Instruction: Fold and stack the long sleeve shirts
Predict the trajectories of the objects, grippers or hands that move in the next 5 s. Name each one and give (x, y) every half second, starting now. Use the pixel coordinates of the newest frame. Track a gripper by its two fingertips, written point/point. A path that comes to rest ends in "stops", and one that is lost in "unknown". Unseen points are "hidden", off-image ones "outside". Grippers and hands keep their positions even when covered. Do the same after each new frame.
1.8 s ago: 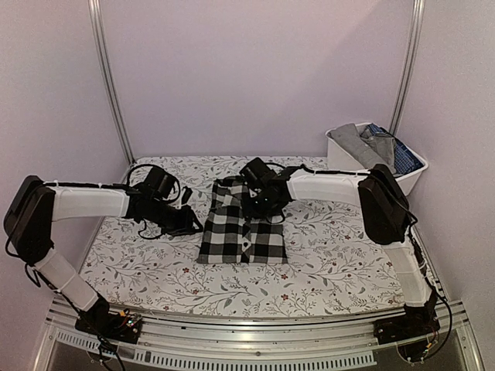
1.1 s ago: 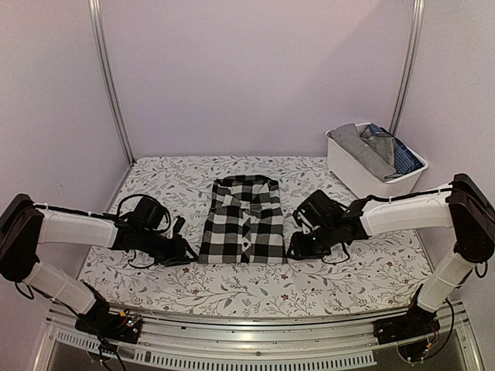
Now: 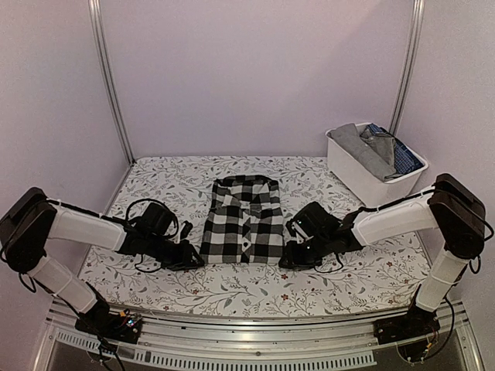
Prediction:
black and white plaid shirt: (244, 220) (244, 220) (243, 227) (242, 233) (243, 236) (244, 240) (245, 235) (246, 231) stops
robot's left gripper: (198, 266)/(204, 265) (202, 265)/(204, 265) (201, 262)/(201, 262) (195, 250)/(195, 250) (205, 194)/(205, 193) (208, 214)/(208, 214) (204, 200)/(207, 199) (195, 190)/(200, 187) (216, 223)/(217, 223) (219, 234)/(220, 233) (219, 225)/(221, 224)
robot's right gripper: (279, 266)/(286, 266) (280, 264)/(284, 264) (284, 267)/(284, 267) (277, 250)/(277, 250) (273, 185)/(273, 185) (279, 220)/(279, 220) (283, 203)/(283, 203) (279, 196)/(291, 198) (250, 207)/(257, 207) (259, 212)/(266, 212) (256, 209)/(265, 208)

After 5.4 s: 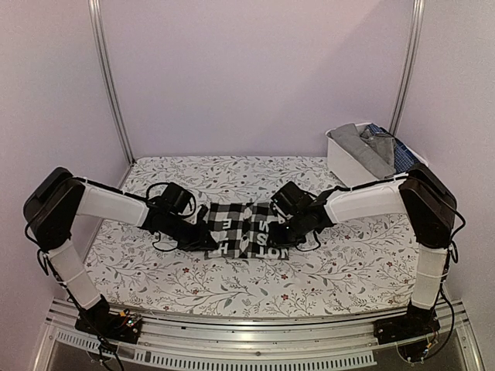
black and white plaid shirt: (247, 231) (247, 231) (247, 230) (247, 230) (247, 230) (247, 230) (247, 230) (242, 232) (227, 220) (211, 207) (196, 195)
robot's left gripper: (214, 248)/(217, 247) (209, 240)/(213, 239) (198, 236)/(204, 233) (200, 230)/(206, 228) (200, 230)/(206, 228) (199, 232)/(212, 226) (211, 231)/(217, 228) (207, 230)/(207, 230) (188, 221)/(188, 221) (183, 205)/(184, 205) (192, 175)/(192, 175)
robot's right gripper: (269, 243)/(277, 243) (246, 221)/(256, 220) (242, 232)/(254, 230) (269, 224)/(285, 225) (279, 232)/(294, 238) (277, 232)/(290, 238) (280, 236)/(290, 240) (276, 236)/(287, 239) (248, 213)/(254, 214) (244, 237)/(249, 237) (213, 234)/(218, 235)

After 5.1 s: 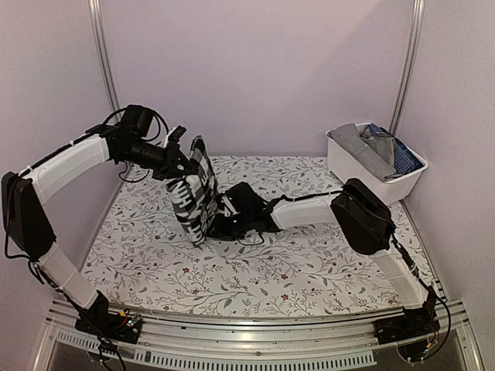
black and white plaid shirt: (194, 193) (237, 217) (278, 242) (256, 200) (214, 188) (177, 202) (221, 193) (230, 216) (219, 225) stops
robot's left gripper: (197, 173)/(198, 173) (251, 190)/(252, 189) (289, 208)/(291, 208) (284, 204)/(285, 203) (188, 167)/(188, 167) (165, 195)/(166, 195) (240, 132)/(241, 132) (189, 243)/(189, 242) (187, 230)/(187, 229) stops
robot's right gripper: (207, 234)/(212, 235) (222, 247)/(233, 249) (291, 268)/(313, 268) (298, 264)/(321, 265) (236, 228)/(257, 229) (240, 232)/(261, 233) (277, 194)/(299, 198) (287, 209)/(310, 211) (255, 230)/(269, 229) (253, 241)/(255, 241) (260, 248)/(272, 248)

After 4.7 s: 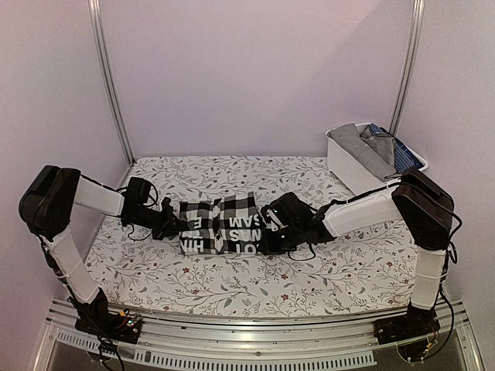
robot's right gripper: (260, 249)/(260, 249) (256, 224)/(273, 224) (248, 217)/(264, 217) (249, 218)/(262, 219) (255, 222)/(258, 222) (252, 218)/(264, 219) (265, 230)/(274, 232) (260, 224)/(265, 225) (261, 227)/(267, 228) (262, 231)/(262, 231) (264, 246)/(265, 246)

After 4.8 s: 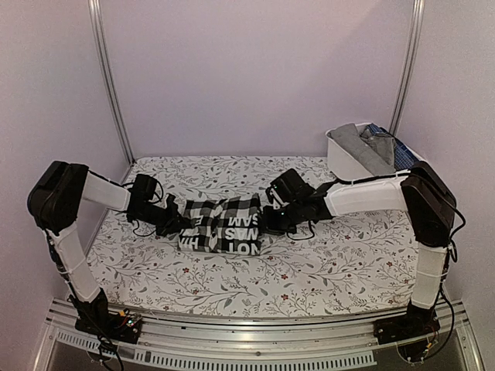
black and white plaid shirt: (222, 226) (223, 229) (223, 229) (223, 229) (223, 229) (223, 229) (222, 228) (203, 213) (216, 208) (254, 215) (256, 216)
robot's left gripper: (190, 227)/(190, 227) (190, 227)/(191, 227) (190, 229)/(191, 227) (185, 230)/(192, 224) (182, 230)/(191, 223) (183, 231)/(191, 224) (185, 231)/(192, 224) (186, 221)/(187, 221) (193, 166)/(195, 166) (273, 214)/(291, 212) (204, 203)/(220, 197)
robot's right gripper: (260, 230)/(261, 230) (262, 247)/(266, 247) (250, 212)/(263, 214) (264, 222)/(265, 222) (267, 228)/(274, 229) (251, 217)/(265, 219) (260, 225)/(260, 225) (255, 221)/(272, 222) (262, 206)/(279, 207) (301, 218)/(323, 220) (283, 221)/(300, 223)

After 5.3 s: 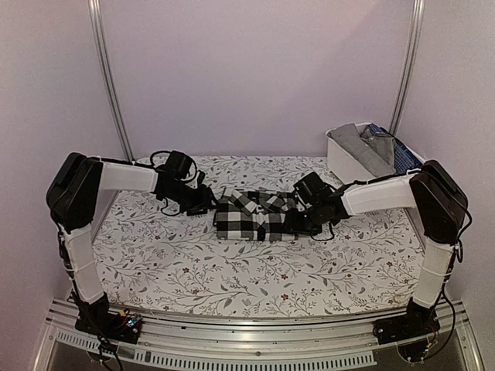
black and white plaid shirt: (256, 216) (264, 221) (282, 238) (296, 251) (302, 253) (331, 264) (370, 275) (377, 275) stops
robot's left gripper: (207, 211)/(219, 207) (235, 222)/(236, 222) (255, 254)/(264, 252) (220, 228)/(234, 222) (189, 225)/(203, 219) (191, 229)/(205, 222) (194, 228)/(207, 222) (189, 212)/(207, 205) (166, 168)/(191, 162) (153, 159)/(178, 154) (150, 158)/(177, 154)
robot's right gripper: (284, 228)/(298, 230) (299, 242)/(303, 242) (311, 250)/(340, 256) (255, 213)/(283, 217) (225, 235)/(246, 238) (264, 244)/(284, 250) (313, 248)/(332, 258) (307, 208)/(332, 217) (310, 166)/(335, 175) (335, 144)/(361, 155) (340, 143)/(366, 154)

